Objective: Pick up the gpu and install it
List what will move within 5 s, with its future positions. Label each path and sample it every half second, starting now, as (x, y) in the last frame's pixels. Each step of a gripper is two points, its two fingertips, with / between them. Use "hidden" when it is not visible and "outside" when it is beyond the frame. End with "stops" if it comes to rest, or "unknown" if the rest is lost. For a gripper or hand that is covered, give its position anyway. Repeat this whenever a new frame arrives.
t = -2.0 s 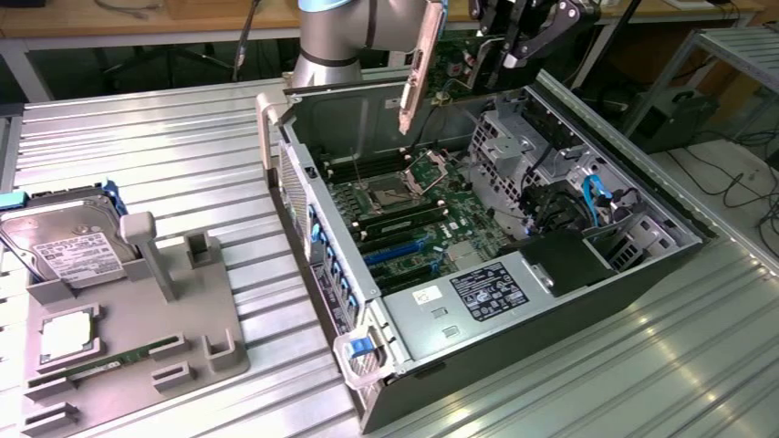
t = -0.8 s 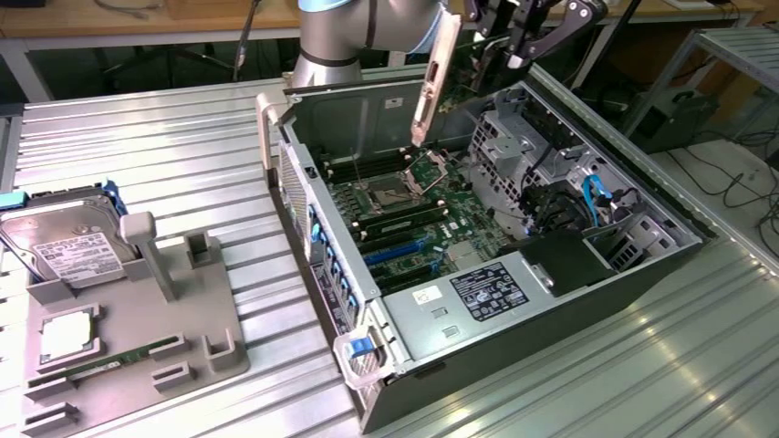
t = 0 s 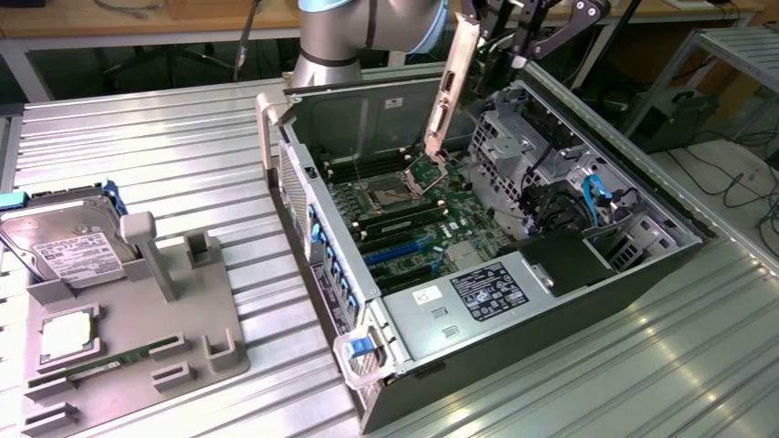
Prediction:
graphics card with metal bracket: (477, 80) (473, 88) (469, 95) (464, 102) (460, 109) (460, 111) stops
gripper: (482, 75)/(498, 84) (481, 80)/(497, 88) (476, 91)/(492, 99) (474, 98)/(488, 107) (471, 104)/(485, 114) stops

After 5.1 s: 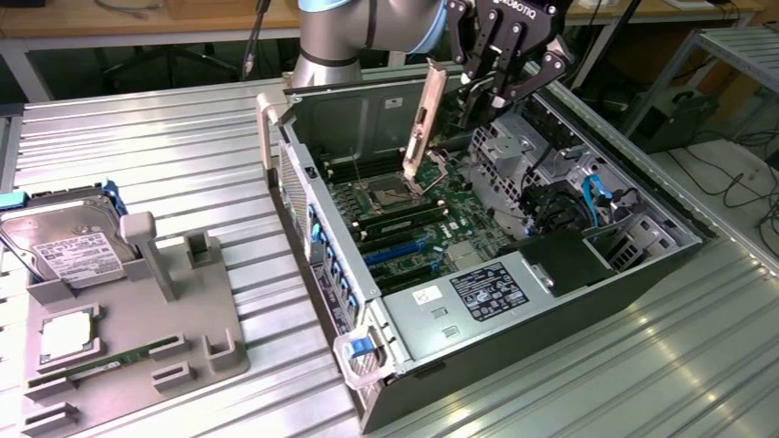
graphics card with metal bracket: (459, 117) (452, 125) (445, 133) (439, 142) (432, 150) (426, 159) (419, 169) (413, 178) (407, 187) (403, 192) (400, 196)
gripper: (469, 110)/(482, 120) (469, 112)/(482, 122) (467, 116)/(480, 126) (460, 134)/(470, 144) (456, 146)/(465, 156) (447, 162)/(454, 173) (442, 169)/(449, 180) (436, 176)/(443, 187) (430, 183)/(437, 193) (424, 190)/(430, 200) (421, 195)/(428, 205)

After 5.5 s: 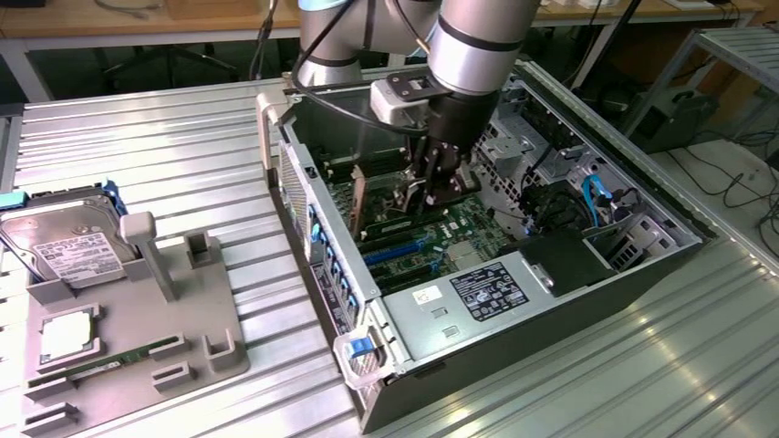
graphics card with metal bracket: (397, 201) (394, 207) (392, 210) (391, 213) (389, 217) (388, 220) (385, 226) (382, 232) (380, 236) (381, 240) (382, 245)
gripper: (419, 200)/(425, 210) (414, 205)/(421, 216) (414, 208)/(420, 218) (413, 211)/(419, 222) (410, 215)/(416, 225) (408, 218)/(415, 229) (407, 224)/(413, 234) (404, 229)/(410, 240) (401, 233)/(407, 243) (399, 237)/(405, 247) (398, 240)/(404, 251)

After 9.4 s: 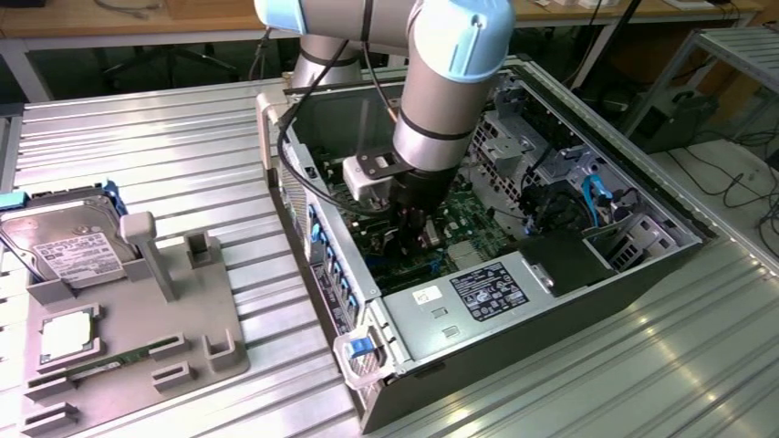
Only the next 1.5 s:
gripper: (395, 242)/(403, 256) (398, 231)/(407, 245) (401, 220)/(410, 235) (404, 211)/(413, 226)

